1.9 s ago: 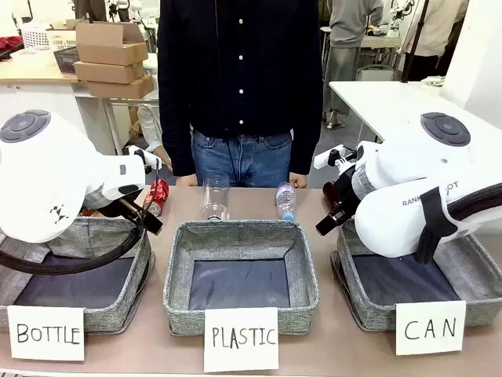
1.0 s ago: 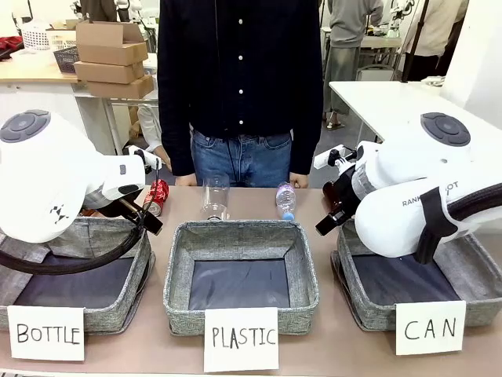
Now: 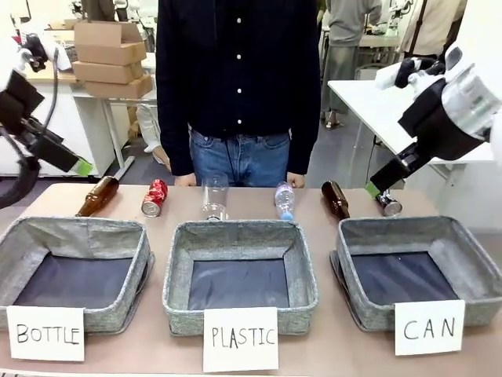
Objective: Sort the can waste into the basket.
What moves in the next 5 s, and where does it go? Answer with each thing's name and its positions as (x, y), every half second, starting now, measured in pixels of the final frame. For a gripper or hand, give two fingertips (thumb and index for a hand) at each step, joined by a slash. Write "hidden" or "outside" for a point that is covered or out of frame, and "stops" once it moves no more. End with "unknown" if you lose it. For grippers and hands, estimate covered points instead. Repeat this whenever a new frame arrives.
small plastic bottle with pink label and blue cap: (285, 202) (285, 202) (285, 202) (285, 202) (269, 169) (257, 63) (253, 2) (248, 63) (245, 251) (256, 287) (259, 286)
hand on the left: (193, 188)/(185, 194) (194, 188)/(186, 194) (194, 188)/(186, 194) (193, 188)/(185, 194) (193, 188)/(185, 194) (192, 189)/(185, 194) (191, 189)/(184, 195) (187, 188)/(180, 194) (184, 185)/(176, 189) outside outside
hand on the right: (289, 188)/(296, 192) (290, 188)/(297, 192) (283, 180)/(292, 187) (276, 176)/(292, 187) (261, 156)/(278, 166) (250, 61)/(265, 63) (246, 3)/(258, 1) (239, 67)/(264, 38) (239, 229)/(238, 245) (263, 201)/(267, 208) (275, 187)/(282, 190)
robot's left gripper: (89, 170)/(64, 144) (104, 175)/(91, 166) (65, 124)/(81, 157) (81, 124)/(91, 161) (70, 116)/(85, 156) (71, 117)/(84, 155) (127, 167)/(107, 179) (145, 179)/(120, 186) (154, 187)/(126, 189) (171, 194)/(142, 194) (173, 205)/(144, 205)
robot's right gripper: (403, 168)/(370, 189) (402, 180)/(375, 178) (458, 168)/(461, 124) (462, 168)/(466, 119) stops

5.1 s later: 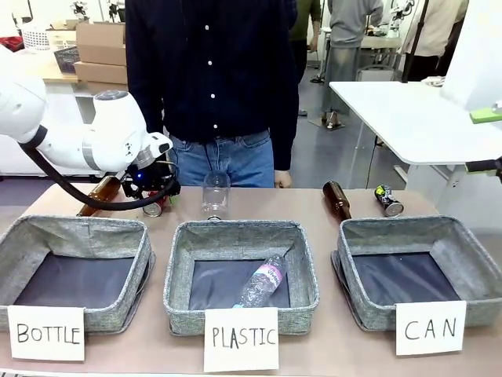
dented red can: (155, 198) (154, 195) (153, 192) (145, 182) (110, 160) (75, 191) hidden hidden hidden hidden hidden
brown glass bottle: (336, 201) (336, 201) (336, 201) (331, 197) (295, 148) (241, 11) (233, 10) (224, 9) (216, 8) (207, 7) (165, 14)
hand on the left: outside outside outside (194, 188)/(186, 194) (193, 188)/(185, 194) (194, 180)/(187, 186) (194, 138)/(193, 144) (195, 95)/(200, 102) (195, 53)/(206, 60) (196, 10)/(212, 19) (174, 5)/(159, 3)
hand on the right: (277, 188)/(283, 191) (293, 193)/(306, 194) (309, 198)/(329, 198) (317, 196)/(341, 197) (286, 141)/(304, 145) (242, 13)/(253, 5) (243, 30)/(252, 28) (244, 47)/(252, 51) (246, 64)/(251, 74) (247, 81)/(250, 97) (268, 166)/(275, 172)
robot's left gripper: (172, 204)/(146, 205) (168, 202)/(150, 203) (166, 203)/(151, 203) (158, 186)/(143, 188) (108, 175)/(102, 176) (82, 199)/(81, 198) (119, 201)/(120, 198) outside outside outside outside
robot's right gripper: (465, 167)/(470, 119) (465, 167)/(470, 119) (465, 167)/(470, 119) (465, 167)/(470, 119) (465, 167)/(470, 119) (465, 167)/(469, 119) (465, 168)/(469, 119) (466, 168)/(470, 120) (465, 169)/(469, 121) outside (490, 158)/(498, 107)

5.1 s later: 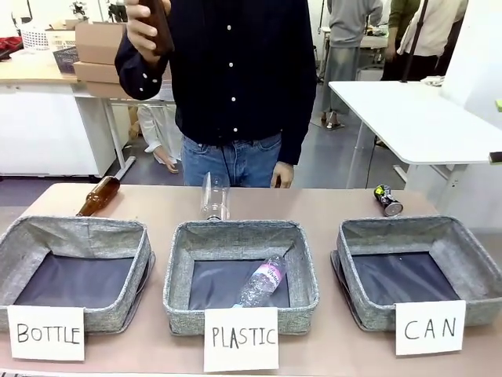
dented red can: hidden (116, 159) (325, 204) (467, 239) (469, 245) (441, 257) (428, 263) (415, 270) (408, 269) stops
brown glass bottle: (155, 16) (174, 14) (184, 6) (184, 7) (186, 9) (186, 9) (188, 9) stops
hand on the left: (169, 6)/(146, 2) (187, 3)/(165, 1) (195, 4)/(176, 1) (196, 3)/(181, 3) (198, 2)/(185, 4) (199, 2)/(187, 6) stops
robot's left gripper: outside (104, 181)/(124, 167) (288, 219)/(297, 195) (456, 266)/(462, 235) (458, 266)/(463, 235) (426, 271)/(428, 246) (401, 290)/(406, 258) (423, 279)/(427, 240) (412, 280)/(414, 235) (355, 233)/(349, 198) (156, 180)/(148, 161)
robot's right gripper: (490, 158)/(498, 107) (495, 159)/outside outside outside outside outside outside outside outside outside (442, 169)/(457, 114)

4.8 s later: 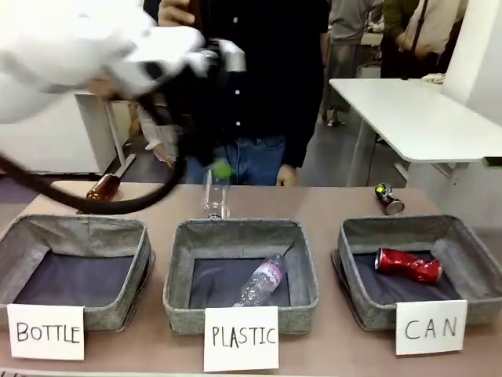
brown glass bottle: (193, 6) (189, 9) (186, 9) (147, 122) (124, 180) (100, 237) (81, 284) stops
large clear plastic bottle: (215, 198) (215, 198) (215, 198) (215, 198) (215, 198) (215, 198) (215, 198) (215, 198) (215, 198) (214, 180) (225, 40)
hand on the left: (203, 1)/(188, 1) (202, 2)/(189, 6) (198, 2)/(186, 6) (159, 112)/(139, 139) (166, 139)/(150, 159) (173, 166)/(161, 178) (179, 187)/(171, 194) (182, 186)/(174, 191) (203, 167)/(191, 175) (226, 164)/(197, 178) (223, 46)/(228, 37)
hand on the right: (278, 185)/(286, 189) (277, 188)/(285, 192) (276, 188)/(284, 192) (275, 187)/(282, 191) (271, 187)/(279, 190) (267, 186)/(275, 190) (265, 186)/(272, 189) (266, 187)/(273, 190) (272, 187)/(280, 191) (277, 187)/(285, 191) (278, 187)/(285, 191)
robot's left gripper: (240, 177)/(232, 152) (65, 169)/(51, 168) (34, 108)/(40, 142) (28, 112)/(29, 143) stops
robot's right gripper: (490, 164)/outside (409, 177)/(420, 122) (405, 180)/(414, 125) (405, 180)/(414, 125) (405, 180)/(414, 125) (405, 180)/(414, 125) (404, 188)/(395, 148) (429, 185)/(400, 177) (424, 175)/(393, 169) (416, 197)/(384, 195) (409, 204)/(380, 201)

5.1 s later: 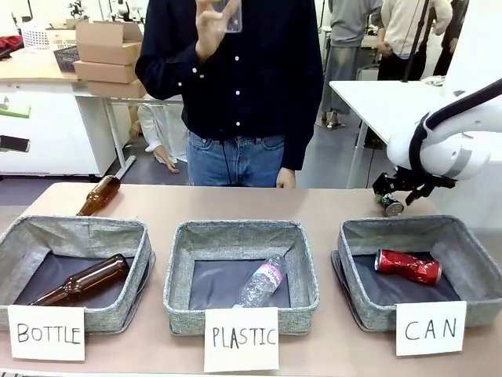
large clear plastic bottle: (228, 6) (230, 107) (231, 255) (231, 274) stops
black can with colorful print: (388, 200) (387, 201) (386, 201) (382, 194) (373, 169) (403, 196) (440, 230) (441, 288) (437, 290) stops
brown glass bottle: (98, 198) (98, 198) (98, 198) (98, 198) (98, 198) (98, 198) (98, 198) (98, 198) (107, 194) (225, 11) (148, 112)
hand on the left: (221, 16)/(236, 2) (217, 105)/(212, 124) (226, 221)/(213, 235) (219, 216)/(200, 231) (203, 178)/(195, 185) (184, 188)/(175, 193) (177, 182)/(168, 188) (154, 159)/(142, 167) (124, 197)/(96, 192) (238, 7)/(225, 2) (164, 107)/(138, 103)
robot's right gripper: (406, 204)/(377, 200) (388, 204)/(385, 203) (389, 203)/(385, 202) (393, 202)/(381, 201) (374, 162)/(363, 160) (421, 203)/(415, 201) (446, 211)/(443, 216) (444, 206)/(440, 212) (434, 201)/(430, 200) (416, 146)/(426, 105) (415, 161)/(420, 127)

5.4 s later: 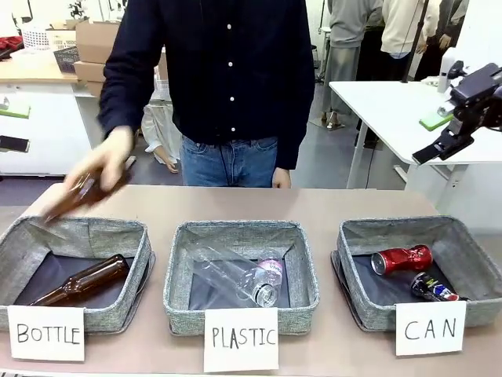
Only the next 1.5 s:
brown glass bottle: (87, 192) (51, 268) (48, 279) (49, 279)
hand on the left: (106, 187)/(67, 185) (63, 264)/(29, 266) (149, 202)/(134, 207) (186, 179)/(178, 186)

